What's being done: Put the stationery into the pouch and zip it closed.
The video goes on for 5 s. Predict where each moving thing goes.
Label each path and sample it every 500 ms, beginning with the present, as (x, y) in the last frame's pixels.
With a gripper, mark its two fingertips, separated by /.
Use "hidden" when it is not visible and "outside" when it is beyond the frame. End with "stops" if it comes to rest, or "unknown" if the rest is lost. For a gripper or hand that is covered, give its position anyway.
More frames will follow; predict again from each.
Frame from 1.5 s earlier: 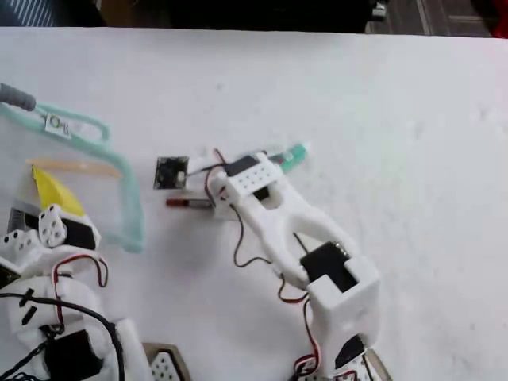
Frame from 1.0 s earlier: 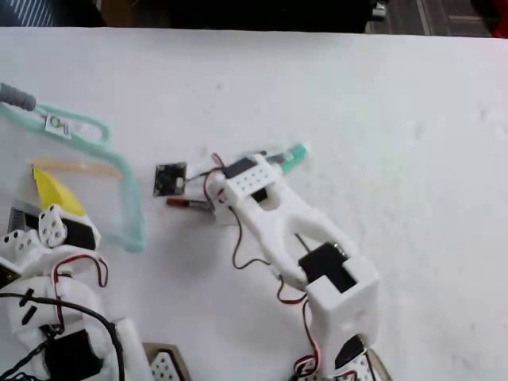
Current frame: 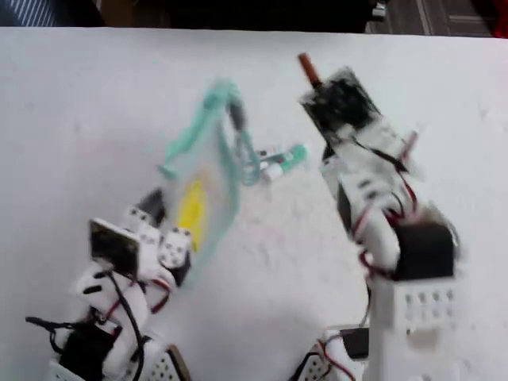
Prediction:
translucent pouch with mint trim: (203, 179) (231, 193) (259, 208) (251, 214) (238, 217) (238, 216) (237, 216) (214, 190) (159, 189) (104, 187) (60, 186)
black marker with red cap: (325, 105) (295, 121) (266, 138) (241, 115) (220, 96) (208, 125) hidden (227, 194) (167, 185) (107, 175) (60, 167)
left gripper: (198, 179)/(161, 188) (224, 202)/(191, 203) (250, 224)/(221, 217) (250, 222)/(212, 212) (244, 216)/(197, 204) (242, 217)/(198, 204) (242, 218)/(198, 203) (210, 194)/(179, 194) (143, 187)/(116, 199) (76, 180)/(54, 204) (23, 174)/(3, 208)
right gripper: (323, 115)/(333, 110) (290, 137)/(303, 129) (257, 159)/(272, 149) (231, 138)/(246, 128) (210, 119)/(225, 109) (203, 149)/(219, 141) (215, 153)/(270, 117) (252, 116)/(314, 90) (232, 143)/(273, 117) (212, 171)/(232, 145) (196, 191)/(198, 171)

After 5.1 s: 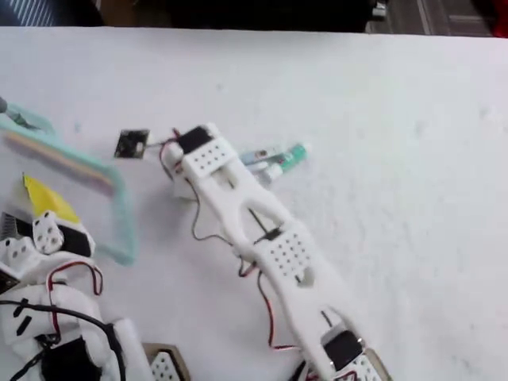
translucent pouch with mint trim: (60, 186) (77, 172) (123, 164) (206, 191) (240, 207) (257, 217) (267, 216) (257, 214) stops
black marker with red cap: (60, 167) (91, 161) (148, 160) (228, 192) (256, 213) (266, 227) hidden hidden hidden hidden hidden
cream and pale blue pen: (219, 181) (232, 155) hidden hidden (343, 199) (333, 167) (321, 147) (300, 137) (264, 127) hidden (256, 210)
green and white glue stick: (286, 162) (295, 166) hidden hidden (301, 170) (301, 170) (301, 170) hidden hidden (301, 170) (301, 170)
left gripper: (23, 174)/(3, 208) (56, 167)/(31, 199) (113, 163)/(80, 189) (200, 186)/(164, 196) (236, 202)/(201, 204) (253, 219)/(221, 214) (262, 225)/(229, 214) (256, 221)/(220, 210) stops
right gripper: (197, 190)/(198, 176) (208, 152)/(212, 141) (221, 107)/(229, 99) (264, 146)/(278, 140) (320, 174)/(341, 166) (328, 138)/(356, 136) (328, 113)/(355, 117) (302, 102)/(327, 106) (261, 87)/(284, 89) (249, 132)/(297, 114) (258, 143)/(318, 119)

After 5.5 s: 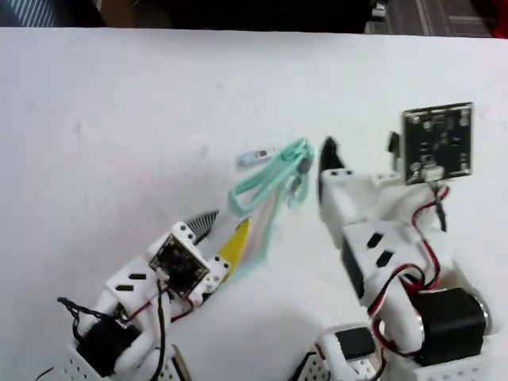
translucent pouch with mint trim: (257, 206) (237, 198) (187, 173) (187, 169) (186, 165) (186, 165) (233, 173) (242, 181) (252, 188) (262, 196) (264, 199)
green and white glue stick: (301, 170) (301, 170) (301, 170) (301, 170) (301, 170) (302, 171) (304, 170) (306, 170) (307, 170) (309, 170) (317, 164)
left gripper: (249, 217)/(219, 210) (227, 211)/(200, 206) (185, 187)/(157, 189) (183, 184)/(155, 187) (180, 181)/(152, 184) (181, 181)/(153, 183) (225, 188)/(196, 187) (237, 198)/(206, 193) (248, 208)/(216, 200) (260, 218)/(226, 206) (261, 222)/(224, 210)
right gripper: (329, 137)/(392, 132) (330, 152)/(349, 148) (321, 153)/(335, 151) (308, 154)/(330, 153) (295, 154)/(325, 155) (300, 157)/(324, 159) (302, 158)/(320, 160) (304, 158)/(321, 160) (306, 157)/(323, 160) (307, 157)/(324, 160) (314, 149)/(332, 152)

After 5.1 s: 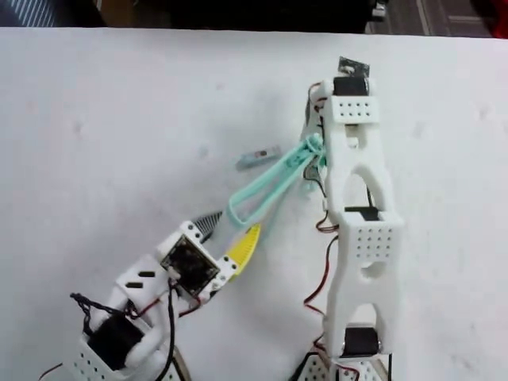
translucent pouch with mint trim: (264, 199) (262, 202) (258, 208) (258, 208) (259, 210) (261, 214) (261, 214) (260, 214) (259, 214) (256, 211) (251, 207)
green and white glue stick: (319, 163) (337, 147) (361, 143) (371, 143) (336, 150) (404, 150) (366, 166) (277, 163) (257, 180) (252, 199) (248, 204)
right gripper: (316, 148)/(333, 150) (333, 127)/(352, 129) (359, 103)/(385, 106) (371, 105)/(406, 111) (329, 111)/(370, 111) (399, 116)/(438, 121) (357, 140)/(401, 139) (263, 132)/(297, 125) (238, 156)/(268, 142) (233, 188)/(260, 169) (245, 193)/(283, 167)

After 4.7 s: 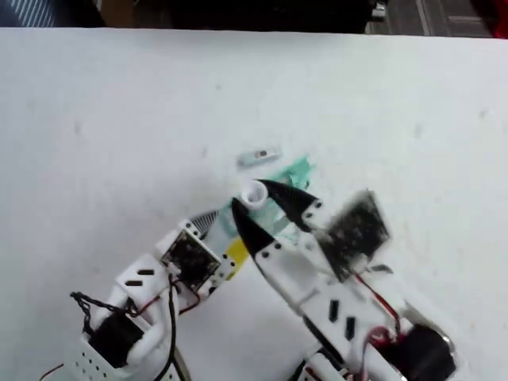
translucent pouch with mint trim: (254, 210) (249, 206) (239, 208) (218, 225) (144, 207) (128, 202) (157, 205) (193, 209) (225, 212) (233, 213) (231, 219)
green and white glue stick: (252, 205) (246, 203) (237, 210) (221, 244) (165, 244) (159, 245) hidden hidden hidden hidden hidden
small light blue lead case: (260, 156) (260, 156) (260, 156) (260, 156) (260, 156) (260, 156) (275, 154) (294, 151) (318, 137) (330, 118) (293, 146)
left gripper: (254, 229)/(221, 210) (251, 221)/(215, 209) (248, 216)/(205, 207) (239, 217)/(183, 208) (149, 183)/(105, 200) (118, 174)/(79, 203) (152, 184)/(113, 204) (197, 196)/(159, 204) (237, 207)/(200, 204) (249, 208)/(211, 203) (254, 213)/(205, 206)
right gripper: (234, 198)/(259, 179) (252, 189)/(300, 158) (266, 182)/(332, 142) (266, 184)/(331, 145) (250, 146)/(290, 131) (251, 143)/(281, 140) (270, 144)/(293, 143) (293, 141)/(309, 143) (320, 126)/(331, 130) (330, 90)/(348, 89) (284, 121)/(305, 112)

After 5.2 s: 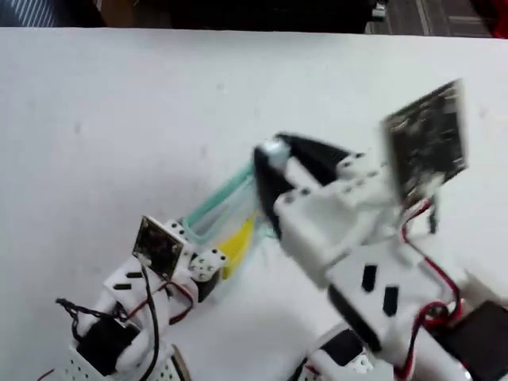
translucent pouch with mint trim: (229, 224) (226, 220) (226, 220) (221, 216) (217, 213) (217, 213) (215, 213) (224, 212) stops
small light blue lead case: (271, 163) (214, 161) (201, 175) (210, 189) hidden hidden hidden hidden hidden hidden hidden
left gripper: (255, 217)/(200, 208) (249, 221)/(197, 208) (248, 222)/(198, 208) (244, 212)/(191, 206) (239, 207)/(186, 205) (232, 206)/(185, 204) (223, 202)/(184, 204) (234, 207)/(198, 203) (239, 211)/(204, 203) (241, 215)/(205, 204) (242, 219)/(208, 204)
right gripper: (257, 147)/(278, 134) (194, 151)/(211, 136) (182, 169)/(197, 153) (202, 196)/(223, 173) (215, 189)/(254, 152) (236, 186)/(287, 143) (267, 198)/(321, 158) (250, 178)/(311, 155) (220, 178)/(277, 160) (206, 186)/(252, 167) (209, 189)/(243, 174)

